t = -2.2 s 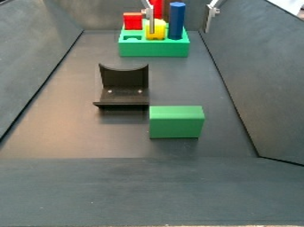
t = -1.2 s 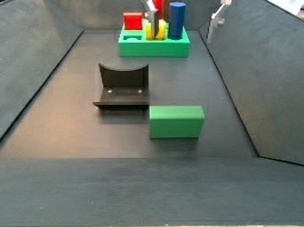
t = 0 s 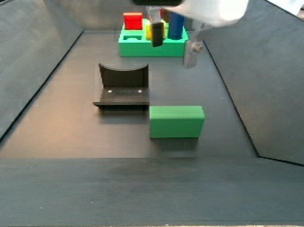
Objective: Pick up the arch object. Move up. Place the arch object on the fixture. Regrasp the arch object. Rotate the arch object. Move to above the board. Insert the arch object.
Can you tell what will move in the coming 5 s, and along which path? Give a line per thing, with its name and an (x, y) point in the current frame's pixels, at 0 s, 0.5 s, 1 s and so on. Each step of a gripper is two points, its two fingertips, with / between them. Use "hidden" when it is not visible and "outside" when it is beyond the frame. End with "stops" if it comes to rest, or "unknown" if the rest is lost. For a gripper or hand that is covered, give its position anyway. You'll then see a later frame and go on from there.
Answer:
green arch block: (177, 122) (177, 122) (177, 122) (177, 122) (177, 122) (177, 122) (177, 122) (176, 120) (175, 117) (174, 113) (174, 103)
gripper: (158, 46)/(186, 65) (161, 57)/(175, 78) (160, 77)/(159, 100) (166, 100)/(159, 125) (173, 111)/(170, 137) (175, 117)/(176, 145) (179, 117)/(183, 146) (180, 121)/(183, 139) (178, 121)/(180, 134) (178, 119)/(180, 132) (179, 109)/(180, 122)

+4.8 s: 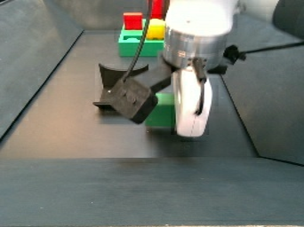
green arch block: (173, 110) (175, 93) (171, 64) (167, 36) (162, 8) hidden hidden (112, 3) (118, 18) (121, 28) (123, 47)
gripper: (178, 115)/(179, 128) (180, 99)/(181, 112) (181, 82)/(183, 95) (186, 58)/(188, 70) (163, 23)/(169, 33) outside outside (110, 10)/(128, 16) (111, 20)/(129, 24) (112, 20)/(130, 21) (115, 44)/(132, 43)

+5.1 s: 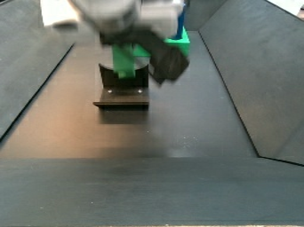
green arch block: (123, 51) (122, 74) (121, 77) stops
gripper: (115, 50)/(132, 49) (115, 75)/(130, 75) (115, 77)/(130, 77) (103, 65)/(138, 65) (98, 40)/(137, 39) (99, 11)/(138, 9) (100, 8)/(139, 4) (100, 10)/(139, 5) (99, 11)/(140, 6) (99, 8)/(141, 6) (98, 5)/(141, 4)

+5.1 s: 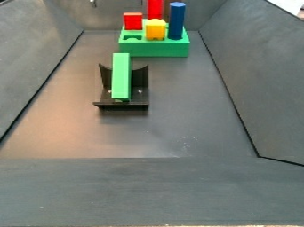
green arch block: (121, 77) (121, 77) (121, 77) (124, 74) (130, 67) (143, 55) (166, 36) (189, 17) (196, 8) (193, 7) (192, 13)
gripper: (98, 5)/(141, 4) (104, 33)/(144, 30) (107, 59)/(144, 55) (108, 77)/(142, 74) (122, 71)/(138, 69) (140, 49)/(157, 48) (165, 19)/(184, 18) outside outside outside outside

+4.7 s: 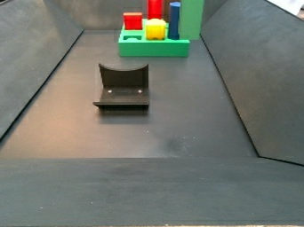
green arch block: (192, 8) (191, 17) (187, 44) (185, 58) (183, 72) (182, 77) stops
gripper: outside (185, 8)/(204, 8) (181, 39)/(198, 38) (178, 62)/(194, 62) (177, 72)/(192, 72) (167, 70)/(201, 70) (169, 45)/(206, 46) (170, 42)/(208, 47) (172, 40)/(207, 50) (176, 39)/(203, 52) (181, 38)/(198, 53)

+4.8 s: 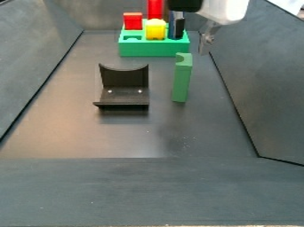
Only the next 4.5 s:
green arch block: (182, 77) (182, 77) (182, 77) (182, 77) (181, 69) (184, 44) (186, 12) (187, 2) hidden hidden
gripper: (179, 38)/(200, 53) (184, 37)/(194, 53) (186, 44)/(192, 61) (183, 64)/(189, 82) (183, 67)/(185, 74) (185, 40)/(188, 47) (188, 10)/(191, 15) outside outside outside

